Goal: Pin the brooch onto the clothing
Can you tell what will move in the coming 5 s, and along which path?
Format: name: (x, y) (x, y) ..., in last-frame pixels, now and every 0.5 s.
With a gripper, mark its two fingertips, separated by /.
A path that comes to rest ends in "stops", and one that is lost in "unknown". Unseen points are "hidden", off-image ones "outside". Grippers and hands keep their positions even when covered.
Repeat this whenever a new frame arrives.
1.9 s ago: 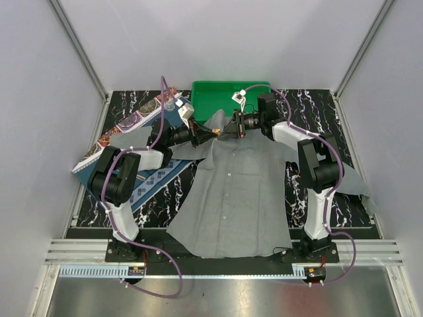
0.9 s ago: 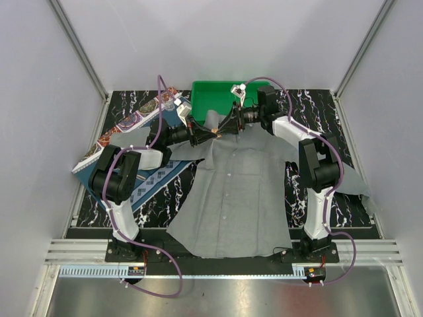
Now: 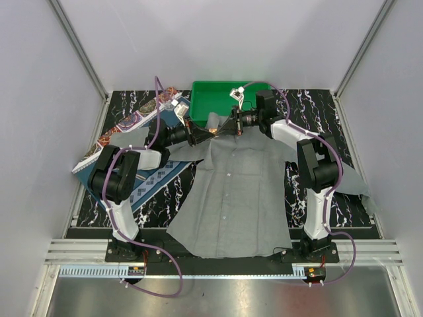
gold brooch: (213, 131) (214, 134) (216, 137) (218, 139) stops
robot's left gripper: (215, 134)/(215, 134) (216, 137)/(216, 137) (218, 139)/(218, 139) (219, 142)/(219, 142) (219, 141)/(219, 141) (219, 142)/(219, 142) (219, 142)/(219, 142) (219, 141)/(219, 141) (219, 142)/(219, 143) (220, 144)/(221, 144) (221, 144)/(222, 145)
robot's right gripper: (217, 134)/(217, 134) (217, 136)/(217, 136) (219, 138)/(219, 137) (221, 124)/(221, 121) (216, 131)/(216, 128) (217, 138)/(217, 135) (216, 136)/(215, 133) (213, 136)/(213, 136) stops

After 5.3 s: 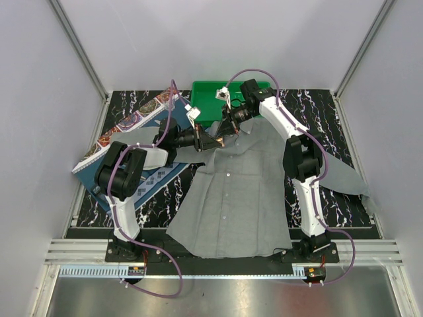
gold brooch: (220, 141) (218, 139) (216, 136) (214, 136) (215, 143) (216, 160) (217, 167) (218, 172) stops
robot's left gripper: (222, 144)/(222, 144) (221, 143)/(221, 143) (219, 139)/(219, 139) (217, 140)/(217, 140) (218, 146)/(218, 146) (218, 163)/(218, 163) (219, 171)/(219, 171) (220, 177)/(220, 177) stops
robot's right gripper: (214, 138)/(214, 138) (215, 138)/(216, 135) (218, 138)/(218, 136) (219, 141)/(219, 140) (220, 146)/(220, 146) (224, 163)/(225, 162) (224, 165)/(225, 164) (222, 170)/(223, 169) (221, 177)/(222, 176) stops

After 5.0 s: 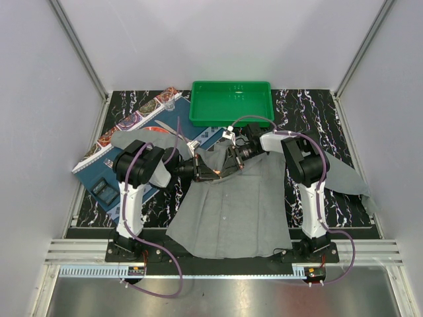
robot's left gripper: (219, 176)/(219, 176) (219, 175)/(219, 175) (214, 172)/(215, 170) (212, 171)/(213, 170) (212, 174)/(212, 174) (211, 171)/(211, 171) (210, 167)/(210, 167) (208, 168)/(210, 165) (191, 143)/(200, 147) (184, 134)/(190, 140) (208, 153)/(210, 154)
robot's right gripper: (220, 175)/(220, 175) (219, 176)/(219, 176) (220, 175)/(220, 175) (220, 172)/(220, 172) (221, 174)/(221, 173) (217, 173)/(218, 173) (214, 166)/(214, 166) stops

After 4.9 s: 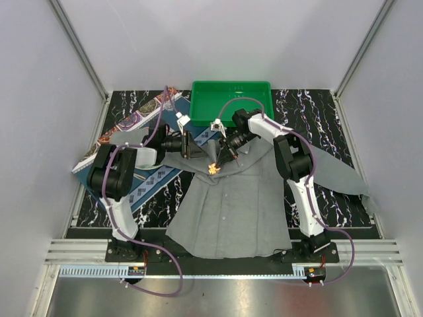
robot's left gripper: (206, 154)/(209, 155) (212, 159)/(213, 160) (214, 166)/(216, 167) (215, 167)/(215, 167) (213, 168)/(214, 168) (213, 167)/(214, 167) (213, 168)/(213, 168) (213, 167)/(213, 167) stops
robot's right gripper: (216, 167)/(216, 167) (217, 168)/(217, 168) (217, 168)/(217, 168) (216, 169)/(216, 169) (216, 169)/(216, 169) (216, 168)/(216, 168) (216, 169)/(215, 168) (224, 169)/(221, 162) (223, 176)/(223, 171) (219, 174)/(220, 166) (221, 172)/(221, 159)

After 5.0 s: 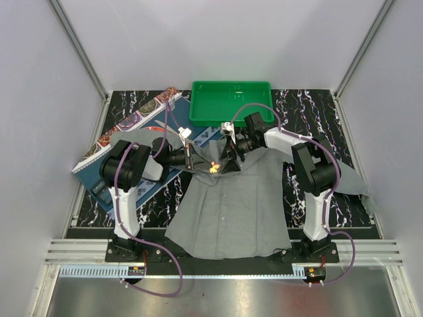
robot's right gripper: (221, 172)/(221, 159) (218, 177)/(218, 163) (216, 171)/(216, 162) (215, 169)/(215, 160) (223, 170)/(223, 156) (218, 177)/(216, 163) (215, 173)/(214, 163) (217, 174)/(217, 162) (217, 179)/(216, 165) stops

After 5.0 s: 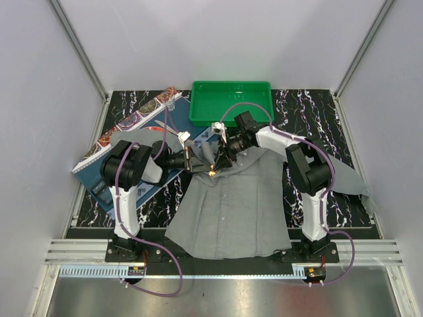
robot's left gripper: (212, 168)/(212, 168) (212, 169)/(212, 169) (212, 169)/(212, 169) (212, 169)/(212, 169) (212, 170)/(212, 170) (211, 170)/(211, 170) (211, 170)/(211, 170) (211, 170)/(211, 170) (210, 166)/(210, 166) (205, 141)/(205, 141) (207, 165)/(207, 171)
robot's right gripper: (214, 170)/(214, 165) (218, 174)/(218, 163) (215, 177)/(215, 165) (214, 173)/(214, 166) (214, 171)/(214, 169) (214, 171)/(214, 169) (214, 170)/(214, 169) (216, 169)/(217, 166) (217, 164)/(220, 155) (228, 141)/(235, 137) (243, 138)/(253, 135)

